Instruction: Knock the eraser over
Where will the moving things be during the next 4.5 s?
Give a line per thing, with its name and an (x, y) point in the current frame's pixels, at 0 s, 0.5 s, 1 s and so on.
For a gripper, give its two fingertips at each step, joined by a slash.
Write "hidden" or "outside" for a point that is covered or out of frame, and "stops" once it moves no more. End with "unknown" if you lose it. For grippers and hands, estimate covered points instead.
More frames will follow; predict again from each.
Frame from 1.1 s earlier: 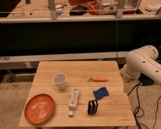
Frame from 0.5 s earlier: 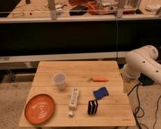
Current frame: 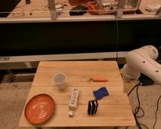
black and white striped eraser: (93, 107) (93, 107) (93, 107) (93, 107) (93, 107) (93, 107) (93, 107) (93, 107) (92, 107) (89, 103)
robot's right gripper: (124, 93)/(119, 75) (124, 93)/(119, 75) (121, 99)/(115, 80) (120, 105)/(113, 85) (119, 109)/(110, 89) (115, 112)/(106, 92) (112, 112)/(104, 97) (108, 115)/(101, 101) (99, 109)/(98, 107) (93, 106)/(93, 105)

